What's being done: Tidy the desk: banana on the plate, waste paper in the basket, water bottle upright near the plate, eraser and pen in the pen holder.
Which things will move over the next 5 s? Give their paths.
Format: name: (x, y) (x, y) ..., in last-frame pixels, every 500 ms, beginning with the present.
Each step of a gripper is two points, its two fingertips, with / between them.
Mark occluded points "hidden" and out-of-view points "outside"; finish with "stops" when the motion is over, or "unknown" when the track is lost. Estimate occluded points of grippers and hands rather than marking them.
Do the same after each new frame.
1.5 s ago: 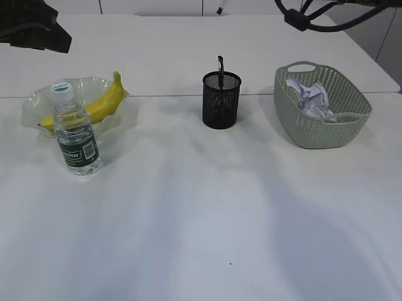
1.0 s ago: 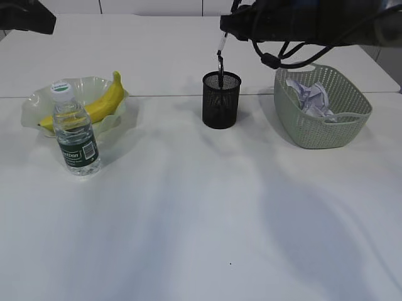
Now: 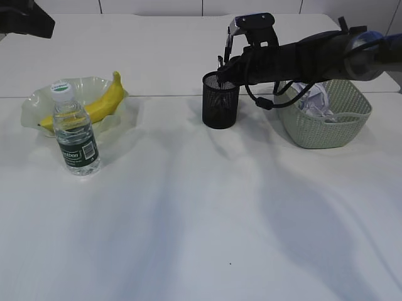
black and clear pen: (225, 60) (224, 71) (223, 83) (222, 90) stops
robot's left gripper: (24, 23)/(44, 26) (24, 24)/(44, 27) (24, 24)/(44, 27) (23, 24)/(43, 27) (23, 23)/(43, 26) (23, 26)/(44, 27) outside/(3, 43) outside outside outside outside
robot's right gripper: (218, 74)/(220, 73) (217, 78)/(223, 76) (216, 78)/(224, 76) (218, 61)/(226, 59) (255, 73)/(265, 71) (282, 87)/(294, 85) (323, 101)/(336, 99) (362, 143)/(378, 140) outside outside outside

